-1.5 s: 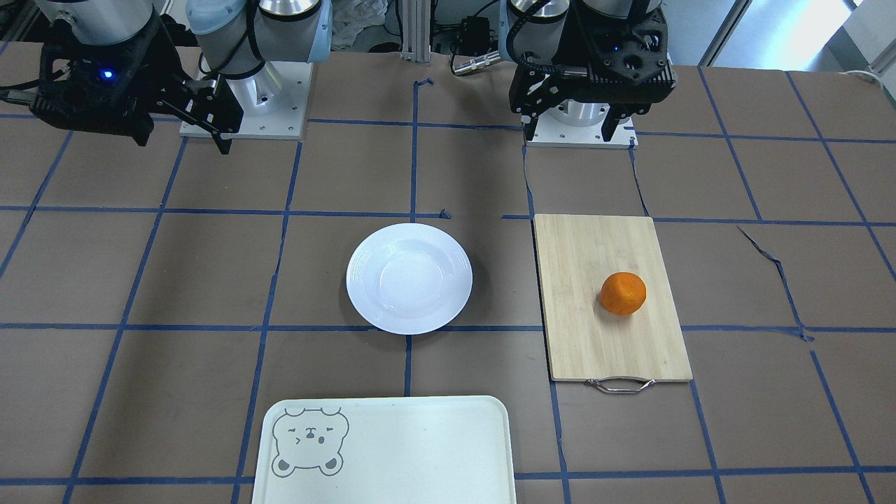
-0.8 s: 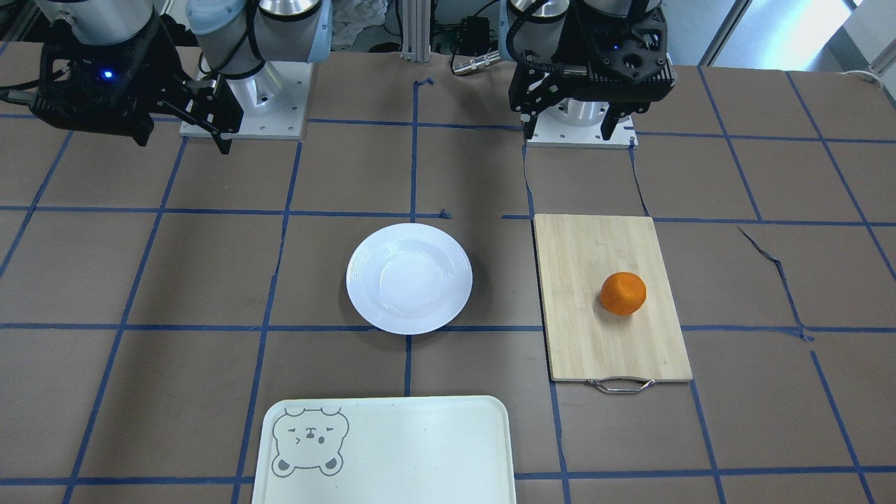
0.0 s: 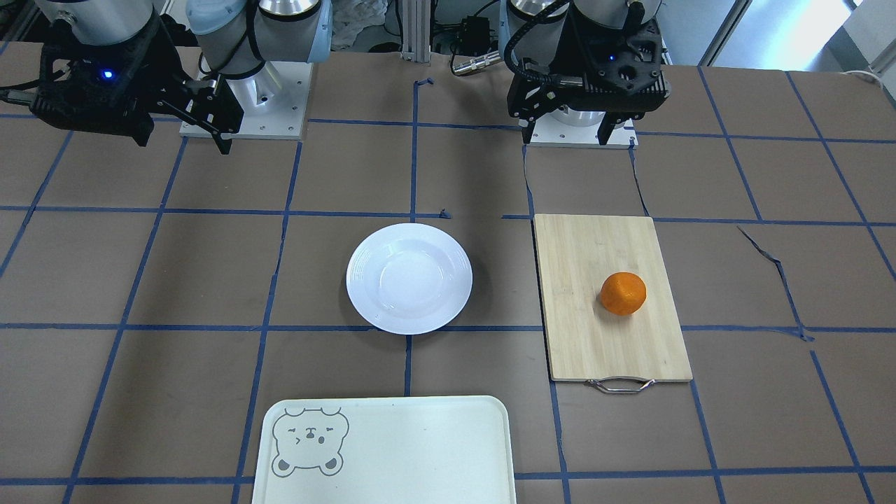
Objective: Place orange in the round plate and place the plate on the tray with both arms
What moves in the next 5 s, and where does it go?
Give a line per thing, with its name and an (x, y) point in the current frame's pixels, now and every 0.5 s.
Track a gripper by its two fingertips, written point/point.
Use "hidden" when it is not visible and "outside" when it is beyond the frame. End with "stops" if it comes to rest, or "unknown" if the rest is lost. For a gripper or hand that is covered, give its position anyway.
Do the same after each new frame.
orange: (623, 293) (623, 293) (623, 293) (623, 293) (623, 293) (605, 291) (543, 283) (481, 274) (425, 261) (410, 258) (410, 258)
robot's left gripper: (600, 137)/(532, 136) (605, 136)/(536, 136) (636, 179)/(573, 181) (657, 266)/(608, 267) (646, 281)/(601, 283) (628, 289)/(595, 290) (564, 282)/(527, 279) (461, 250)/(424, 253) (431, 244)/(392, 245) (446, 252)/(395, 253) (479, 167)/(417, 166)
robot's right gripper: (225, 149)/(150, 141) (225, 149)/(150, 142) (226, 149)/(150, 141) (226, 149)/(150, 141) (226, 149)/(150, 141) (226, 149)/(151, 142) (226, 149)/(150, 142) (223, 150)/(148, 142) (221, 150)/(146, 142) (211, 171)/(138, 161) (249, 230)/(188, 227)

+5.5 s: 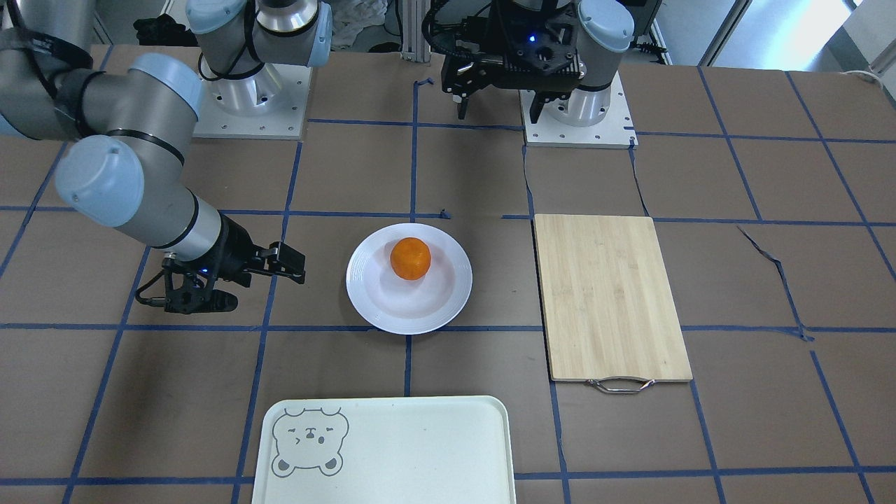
orange: (410, 258) (410, 258) (410, 258) (410, 258) (410, 258) (410, 258) (414, 265) (419, 275) (421, 291) (414, 323) (408, 360)
round white plate: (409, 277) (409, 277) (409, 277) (409, 277) (409, 277) (409, 277) (411, 285) (415, 295) (415, 312) (407, 345) (401, 381)
robot's left gripper: (540, 117)/(474, 114) (617, 149)/(549, 149) (625, 152)/(557, 152) stops
robot's right gripper: (305, 279)/(257, 282) (346, 291)/(305, 300) (375, 290)/(336, 304) (389, 286)/(358, 299) (390, 287)/(363, 299) (382, 294)/(373, 297) (380, 298)/(375, 300) (378, 308)/(375, 310) (382, 316)/(379, 317) (372, 349)/(369, 350) (352, 399)/(349, 400)

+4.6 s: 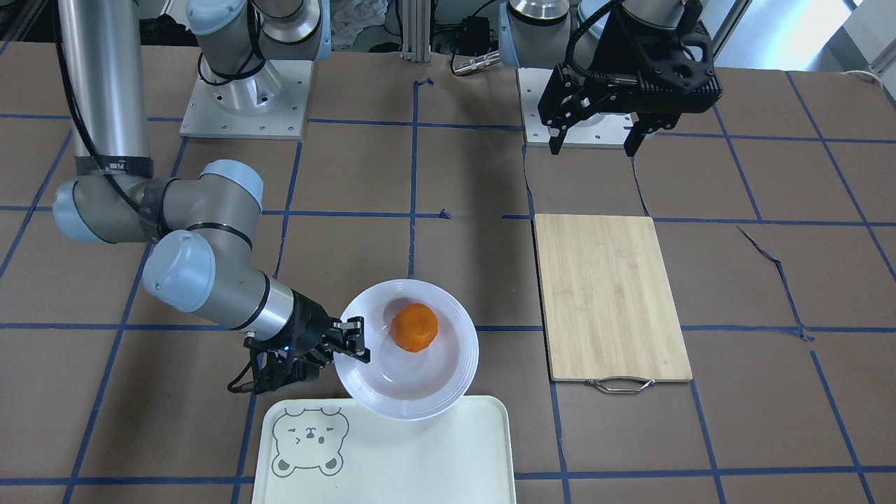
orange: (413, 326) (408, 364) (403, 402) (401, 430) (402, 451) (403, 465) stops
round white plate: (406, 349) (401, 385) (396, 422) (394, 448) (395, 465) (396, 476) stops
robot's right gripper: (370, 355)/(366, 356) (351, 404)/(348, 405) (354, 445)/(351, 446) (350, 475)/(347, 475) (348, 493)/(338, 494) (342, 485)/(300, 489) (296, 398)/(237, 398) (266, 284)/(202, 283) (256, 200)/(190, 197) (235, 168)/(164, 163) (233, 160)/(160, 155)

